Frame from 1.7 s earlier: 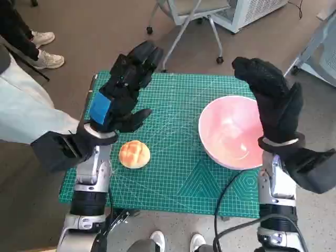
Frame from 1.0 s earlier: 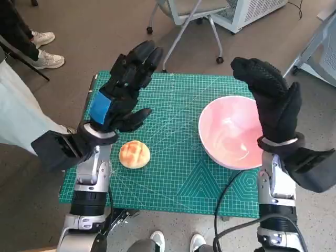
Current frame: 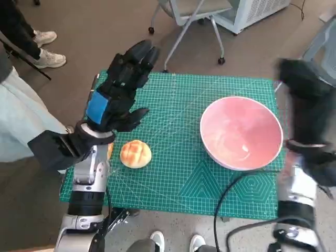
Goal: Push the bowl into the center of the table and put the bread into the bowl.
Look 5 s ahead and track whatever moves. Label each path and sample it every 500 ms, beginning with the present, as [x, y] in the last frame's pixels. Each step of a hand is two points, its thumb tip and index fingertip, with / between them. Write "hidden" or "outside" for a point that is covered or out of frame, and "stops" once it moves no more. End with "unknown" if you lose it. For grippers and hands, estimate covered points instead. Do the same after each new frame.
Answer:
pink bowl: [239, 133] [239, 133] [239, 133] [239, 133] [226, 130] [209, 129] [195, 129] [186, 129] stops
left robot hand: [148, 110]/[158, 48] [147, 110]/[156, 49] [146, 110]/[155, 50] [145, 110]/[153, 50] [139, 113]/[146, 53] [133, 114]/[139, 54] [128, 115]/[133, 57] [127, 117]/[131, 59] [129, 118]/[133, 60] [135, 116]/[140, 58] [145, 112]/[152, 52]
right robot hand: [334, 88]/[281, 62] [325, 98]/[282, 78] [317, 107]/[284, 93] [308, 117]/[285, 109] [292, 109]/[268, 102] [277, 101]/[253, 95] [263, 96]/[239, 91] [253, 93]/[229, 89] [264, 84]/[238, 79] [281, 73]/[251, 59] [283, 79]/[239, 58]

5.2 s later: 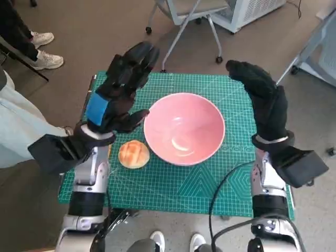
left robot hand: [149, 111]/[158, 49] [154, 112]/[166, 48] [131, 119]/[134, 59] [108, 125]/[102, 70] [86, 132]/[70, 81] [91, 145]/[77, 98] [95, 155]/[83, 114] [100, 157]/[91, 119] [105, 159]/[98, 125] [108, 159]/[104, 128] [108, 157]/[106, 127]
right robot hand: [281, 87]/[228, 64] [272, 88]/[219, 69] [271, 89]/[219, 69] [270, 89]/[218, 70] [269, 90]/[217, 71] [269, 90]/[216, 72] [270, 90]/[216, 72] [271, 90]/[217, 73] stops

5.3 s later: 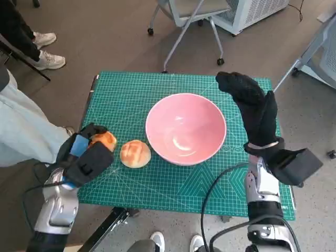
long ridged bread loaf: [98, 149] [92, 133] [120, 107] [152, 85] [179, 95] [188, 109] [188, 124] [188, 134] [190, 137] stops
left robot hand: [107, 155]/[107, 129] [104, 145]/[106, 119] [130, 124]/[135, 100] [160, 106]/[169, 85] [182, 115]/[196, 96] [190, 125]/[204, 107] [185, 134]/[204, 103] [171, 141]/[191, 98] [136, 151]/[152, 101] [127, 163]/[143, 114] [130, 175]/[147, 129]
right robot hand: [270, 91]/[218, 75] [270, 91]/[218, 75] [272, 91]/[219, 74] [273, 91]/[221, 74] [277, 91]/[224, 73] [281, 92]/[228, 74] [282, 93]/[228, 74] [280, 94]/[226, 75] [278, 96]/[225, 78] stops

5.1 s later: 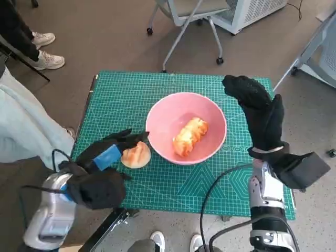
pink bowl: [186, 129] [184, 130] [177, 127] [176, 122] [191, 108] [192, 96] [211, 96] [213, 103] [208, 103] [214, 100] [218, 103]
long ridged bread loaf: [191, 137] [190, 139] [180, 133] [169, 124] [183, 119] [196, 100] [207, 94] [203, 105] [212, 103] [213, 102] [212, 107]
round bread bun: [134, 154] [134, 154] [133, 155] [132, 155] [134, 156] [131, 148] [128, 133] [138, 119] [148, 114] [160, 110] [181, 103]
left robot hand: [131, 178]/[149, 133] [133, 171]/[148, 126] [133, 171]/[147, 133] [133, 169]/[146, 141] [131, 168]/[147, 146] [128, 160]/[143, 138] [125, 147]/[142, 121] [132, 134]/[152, 104] [143, 129]/[164, 101] [153, 124]/[177, 97] [174, 115]/[198, 91]

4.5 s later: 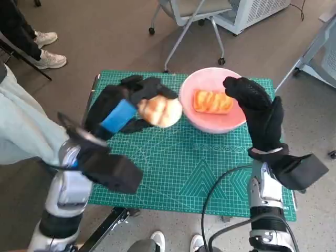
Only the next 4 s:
long ridged bread loaf: [213, 102] [212, 107] [206, 106] [211, 110] [213, 112] [213, 113] [213, 114] [214, 114] [216, 114]
round bread bun: [160, 110] [181, 103] [203, 97] [209, 97] [211, 100] [207, 106] [202, 108] [203, 109] [205, 109]
left robot hand: [153, 124]/[177, 97] [174, 115]/[198, 91] [195, 108]/[219, 86] [202, 107]/[224, 87] [205, 109]/[226, 91] [205, 113]/[227, 87] [205, 107]/[224, 69] [194, 97]/[202, 45] [171, 93]/[164, 25]
right robot hand: [278, 97]/[225, 80] [279, 98]/[227, 81] [283, 100]/[231, 82] [284, 103]/[232, 84] [286, 105]/[235, 85] [289, 106]/[237, 85] [290, 106]/[238, 85] [293, 104]/[239, 82] [303, 101]/[244, 75]

